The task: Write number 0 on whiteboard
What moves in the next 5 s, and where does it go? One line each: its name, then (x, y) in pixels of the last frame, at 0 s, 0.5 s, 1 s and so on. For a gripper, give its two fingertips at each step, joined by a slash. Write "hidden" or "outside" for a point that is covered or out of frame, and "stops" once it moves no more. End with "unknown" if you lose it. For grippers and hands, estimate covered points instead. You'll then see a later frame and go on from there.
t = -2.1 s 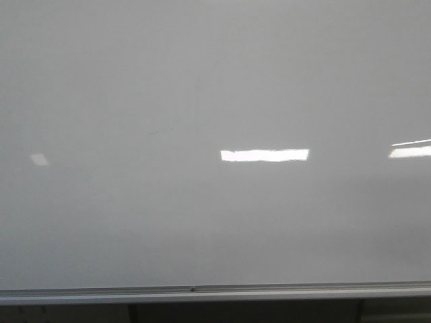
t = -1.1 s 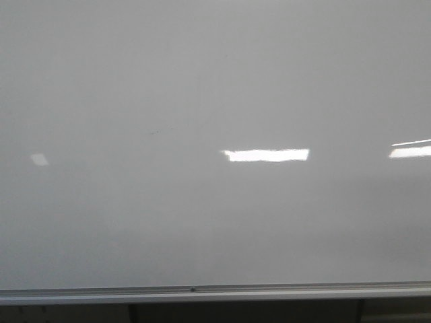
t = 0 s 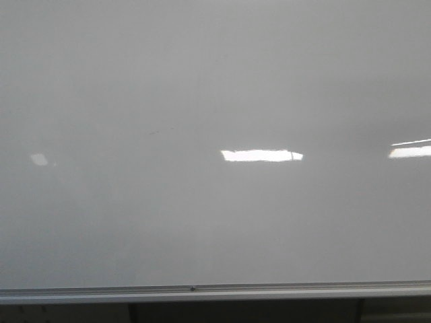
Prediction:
taped whiteboard marker: hidden hidden hidden hidden hidden hidden hidden (25, 87) (95, 79) (135, 52) (150, 44)
left gripper: outside outside outside outside outside outside outside (28, 124)/(23, 136) (99, 119)/(89, 139) (143, 98)/(131, 127) (151, 81)/(137, 121)

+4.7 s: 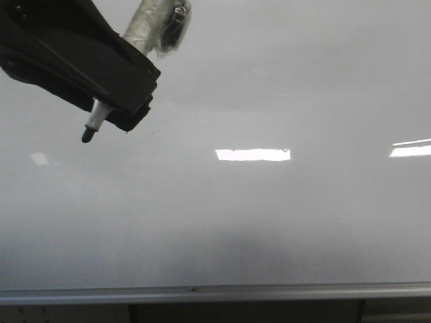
taped whiteboard marker: (139, 43) (157, 44) (175, 46) (201, 44) (263, 28) (325, 12) (336, 10) (329, 15) (332, 21) (338, 24) (349, 21)
left gripper: (150, 88)/(137, 120) (152, 77)/(137, 121) (154, 66)/(137, 122) (156, 60)/(136, 123) (152, 74)/(135, 121) (148, 87)/(134, 120) (146, 93)/(133, 119) stops

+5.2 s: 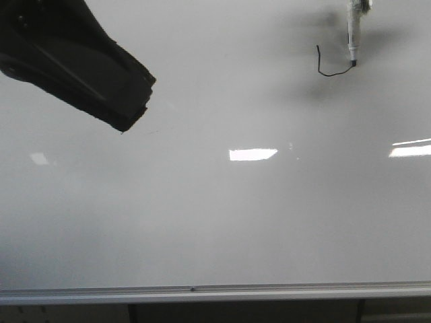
taped whiteboard marker: (354, 19) (351, 16) (316, 14) (279, 12) (231, 17) (180, 19) (173, 18) (148, 57) hidden hidden hidden
left gripper: (147, 93)/(134, 118) (147, 93)/(134, 118) (147, 93)/(134, 118) (160, 69)/(148, 102) (188, 17)/(172, 75) (203, 0)/(191, 44) (198, 0)/(197, 26) (149, 85)/(139, 104) outside outside outside

